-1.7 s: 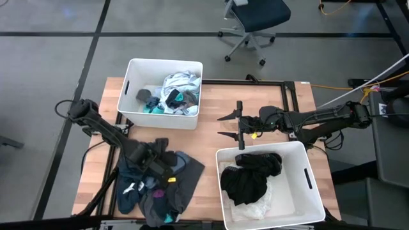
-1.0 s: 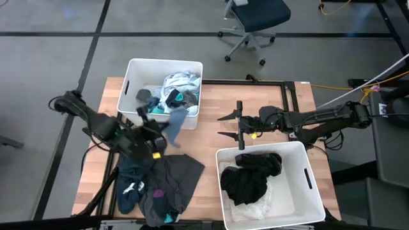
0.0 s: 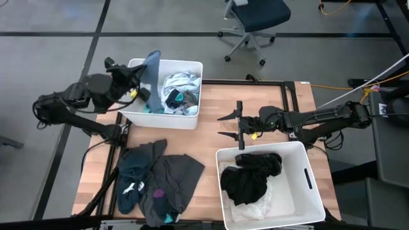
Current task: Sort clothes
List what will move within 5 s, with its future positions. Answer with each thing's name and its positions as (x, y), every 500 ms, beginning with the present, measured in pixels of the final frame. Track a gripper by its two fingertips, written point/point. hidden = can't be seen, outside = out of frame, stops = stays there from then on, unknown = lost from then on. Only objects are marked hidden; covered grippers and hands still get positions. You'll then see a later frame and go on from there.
blue-grey sock: (151, 81) (155, 83) (158, 86) (156, 93) stops
robot's left gripper: (145, 64)/(145, 65) (148, 60)/(148, 60) (157, 68)/(160, 71) (163, 78)/(168, 83) (178, 109)/(180, 118) (181, 149)/(180, 159) (169, 174)/(168, 184) (162, 189)/(162, 198) (160, 193)/(161, 203) (161, 196)/(161, 199) (163, 194)/(163, 195)

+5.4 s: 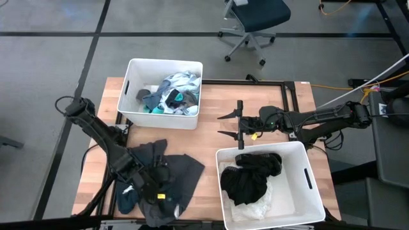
dark sock with purple and teal patches: (166, 203) (169, 174) (179, 128) (168, 93) (162, 81) (155, 86) (149, 93) (144, 99) stops
robot's left gripper: (170, 182)/(170, 183) (175, 162)/(175, 162) (175, 124)/(175, 125) (161, 86)/(161, 86) (154, 73)/(155, 73) (154, 77)/(156, 78) (153, 76)/(159, 82) (174, 100)/(177, 109) (171, 139)/(172, 148) (153, 164)/(156, 172) (141, 168)/(145, 176)

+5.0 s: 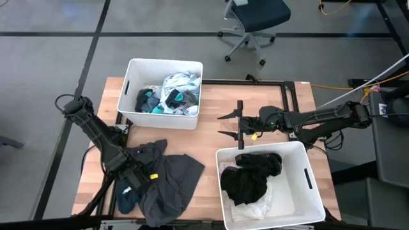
navy garment with white tag: (133, 181) (133, 181) (133, 181) (133, 181) (132, 181) (136, 172) (157, 149) (150, 106) (144, 77) (146, 81) (158, 87)
robot's left gripper: (141, 168)/(145, 176) (141, 171)/(145, 179) (140, 169)/(144, 176) (138, 168)/(141, 172) (135, 168)/(136, 170) (149, 161)/(149, 162) (165, 146)/(165, 147) (159, 98)/(160, 99) (137, 67)/(139, 67) (143, 69)/(145, 70) (159, 72)/(160, 73)

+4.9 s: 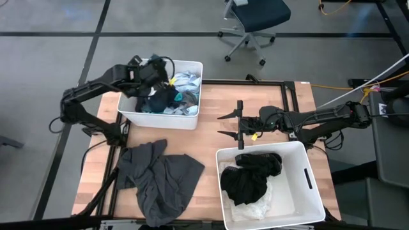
navy garment with white tag: (157, 86) (162, 91) (166, 93) stops
robot's left gripper: (157, 71)/(158, 72) (170, 83)/(171, 84) (181, 92)/(181, 93) (180, 89)/(183, 93) (175, 81)/(179, 87) (171, 88)/(175, 94) (169, 124)/(171, 132) (159, 152)/(162, 160) (155, 170)/(159, 178) (155, 183)/(159, 191) (157, 188)/(160, 196)

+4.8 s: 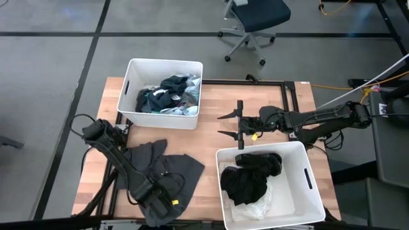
dark grey garment: (161, 180) (160, 174) (159, 168) (159, 164) (162, 162) (176, 160) (176, 153) (169, 137) (154, 106) (143, 76) (146, 63)
robot's left gripper: (159, 187)/(161, 195) (152, 187)/(154, 195) (142, 172)/(145, 179) (144, 168)/(146, 174) (151, 168)/(152, 169) (168, 167)/(168, 167) (172, 152)/(172, 152) (167, 119)/(167, 119) (145, 67)/(146, 67) (115, 20)/(116, 21) outside

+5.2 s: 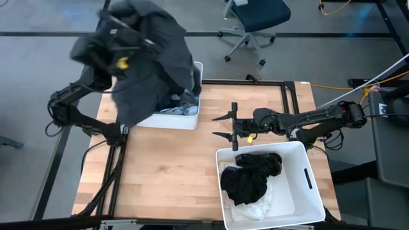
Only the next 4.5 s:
dark grey garment: (150, 60) (160, 78) (161, 83) (161, 86) (161, 88) (160, 91) stops
robot's left gripper: (144, 1)/(145, 2) (168, 40)/(168, 41) (171, 69)/(172, 69) (168, 94)/(168, 94) (166, 98)/(166, 98) (164, 88)/(168, 92) (159, 76)/(162, 82) (159, 93)/(161, 100) (161, 103)/(161, 109) (160, 102)/(161, 109)
robot's right gripper: (212, 132)/(212, 120) (212, 132)/(212, 121) (212, 133)/(212, 121) (212, 132)/(212, 121) (212, 132)/(212, 121) (212, 130)/(212, 118) (212, 123)/(214, 111) (214, 102)/(215, 94) (227, 106)/(227, 106) (244, 105)/(244, 105)

